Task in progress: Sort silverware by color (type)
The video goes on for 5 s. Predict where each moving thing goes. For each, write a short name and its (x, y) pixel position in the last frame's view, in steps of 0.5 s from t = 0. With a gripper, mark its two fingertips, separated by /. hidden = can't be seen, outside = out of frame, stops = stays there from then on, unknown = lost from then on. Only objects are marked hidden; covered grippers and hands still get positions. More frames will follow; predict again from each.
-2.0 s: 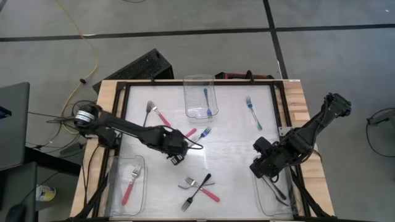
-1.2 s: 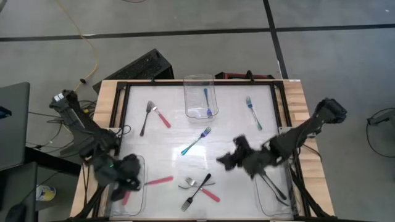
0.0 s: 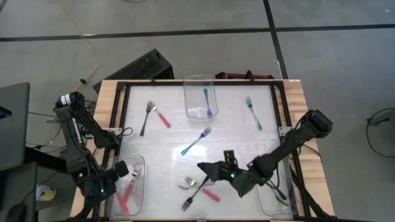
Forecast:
pink-handled fork: (120, 197) (133, 184) (132, 181) stops
iridescent blue fork: (254, 113) (254, 113) (254, 113) (254, 113) (254, 113) (254, 113) (254, 113) (254, 113) (254, 113) (243, 105) (198, 91)
robot's left gripper: (115, 182)/(111, 184) (126, 174)/(119, 180) (126, 168)/(115, 178) (147, 153)/(143, 168) (172, 138)/(178, 150) (180, 131)/(185, 142) (179, 121)/(183, 132) (180, 110)/(187, 117) (180, 113)/(188, 120) (165, 114)/(171, 123) (163, 113)/(167, 124)
robot's right gripper: (198, 164)/(201, 164) (195, 161)/(198, 156) (190, 160)/(194, 157) (185, 158)/(189, 155) (198, 171)/(199, 164) (240, 133)/(245, 127) (245, 117)/(252, 113) (249, 114)/(254, 110) (251, 116)/(254, 115) (240, 103)/(240, 103) (196, 86)/(196, 86)

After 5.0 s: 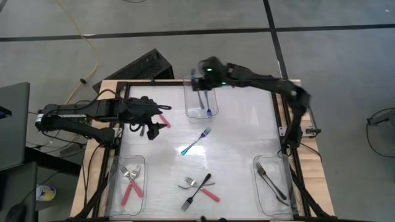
iridescent blue fork: (198, 91) (198, 98) (199, 104) stops
black fork: (146, 118) (146, 118) (146, 118) (146, 118) (147, 119) (151, 119) (148, 122) (175, 121) (186, 117) stops
robot's left gripper: (163, 113)/(167, 124) (159, 116)/(163, 127) (154, 110)/(163, 117) (143, 112)/(153, 116) (144, 118)/(153, 121) (146, 122)/(149, 123) (145, 122)/(145, 122) (179, 114)/(179, 114) (189, 116)/(189, 116) stops
robot's right gripper: (196, 86)/(196, 86) (196, 96)/(199, 95) (206, 102)/(210, 98) (220, 124)/(223, 117) (230, 130)/(233, 124) (228, 132)/(231, 127) (230, 140)/(233, 134) (219, 143)/(221, 137) (196, 112)/(200, 107) (192, 102)/(197, 97) (187, 102)/(192, 98)

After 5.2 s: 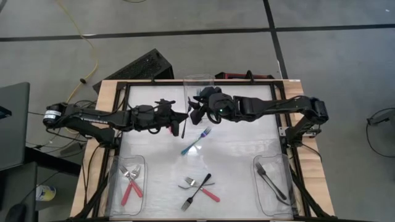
black fork: (186, 117) (189, 116) (236, 140) (269, 167) (276, 186) (272, 185) stops
iridescent blue fork: (196, 141) (196, 141) (196, 141) (196, 141) (196, 141) (196, 141) (196, 141) (196, 141) (197, 141) (195, 135) (188, 120)
robot's left gripper: (188, 114)/(188, 114) (188, 116)/(188, 117) (187, 121)/(189, 126) (186, 112)/(188, 117) (185, 110)/(188, 115) (183, 119)/(185, 123) (180, 128)/(182, 133) (192, 137)/(194, 143) (197, 139)/(200, 145) (198, 146)/(198, 147) (200, 117)/(200, 117)
robot's right gripper: (188, 102)/(193, 97) (188, 104)/(189, 103) (229, 119)/(229, 119) (266, 163)/(266, 163) (267, 169)/(268, 168) (273, 176)/(277, 172) (265, 165)/(269, 162) (256, 161)/(259, 157) (258, 163)/(259, 157) (258, 162)/(260, 156) (253, 158)/(256, 153)

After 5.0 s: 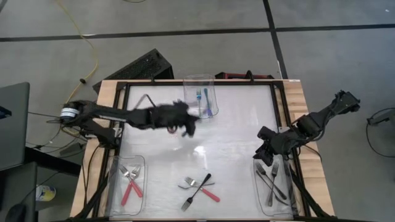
iridescent blue fork: (188, 120) (194, 96) (197, 101) (196, 105) stops
pink-handled fork: (202, 189) (202, 189) (202, 189) (202, 189) (202, 189) (202, 189) (202, 189) (202, 189) (203, 189) (204, 184) (197, 161)
robot's left gripper: (200, 117)/(200, 117) (196, 91)/(196, 91) (195, 91)/(197, 90) (192, 99)/(194, 100) (169, 144)/(171, 147) (159, 163)/(160, 168) (158, 165)/(159, 170) (159, 163)/(160, 167) (158, 163)/(159, 167) (157, 165)/(158, 170) (157, 167)/(158, 172)
robot's right gripper: (253, 158)/(256, 153) (250, 151)/(253, 147) (250, 152)/(253, 147) (248, 151)/(250, 145) (225, 157)/(223, 148) (196, 186)/(198, 179) (186, 181)/(190, 175) (187, 183)/(194, 173) (190, 188)/(197, 179) (194, 182)/(197, 179) (186, 161)/(187, 160)

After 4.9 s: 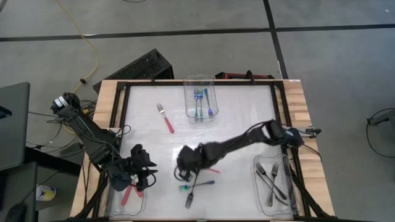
pink-handled fork: (201, 166) (180, 138) (176, 148) (172, 158) (169, 164) (171, 153) (171, 153) (171, 153) (170, 151) (157, 160) (141, 172)
robot's left gripper: (157, 166)/(158, 171) (160, 162)/(161, 166) (165, 155)/(166, 160) (167, 174)/(166, 180) (173, 166)/(171, 173) (174, 157)/(174, 158) (173, 162)/(173, 163) (174, 160)/(172, 173) (177, 157)/(175, 166) (174, 164)/(174, 165) (143, 175)/(143, 176)
robot's right gripper: (189, 166)/(189, 166) (172, 140)/(172, 139) (156, 151)/(156, 150) (160, 166)/(160, 165) (161, 162)/(161, 161) (164, 150)/(164, 149) (163, 149)/(164, 148) (164, 146)/(164, 145) (164, 141)/(164, 141) (162, 149)/(163, 144) (183, 173)/(188, 160)

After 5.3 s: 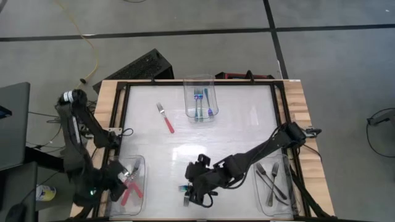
pink-handled fork: (131, 179) (125, 185) stops
black fork: (188, 184) (188, 184) (188, 184) (188, 184) (189, 184) (194, 179) (206, 168) (243, 174) (272, 180) stops
iridescent blue fork: (197, 185) (197, 185) (197, 185) hidden (198, 182) (201, 175) (206, 171) stops
robot's left gripper: (128, 187)/(128, 188) (120, 188)/(126, 194) (149, 170)/(150, 181) (162, 165)/(164, 176) (162, 163)/(165, 174) (163, 159)/(166, 169) (165, 159)/(167, 170) (166, 162)/(168, 173) (173, 157)/(176, 167) (181, 154)/(183, 163) (179, 157)/(181, 168)
robot's right gripper: (184, 186)/(188, 172) (185, 185)/(188, 171) (190, 201)/(189, 188) (193, 188)/(185, 179) (196, 183)/(188, 177) (197, 176)/(197, 176) (209, 169)/(209, 168) (248, 170)/(248, 169) (274, 182)/(275, 181) (275, 184)/(282, 180) (231, 178)/(237, 174)

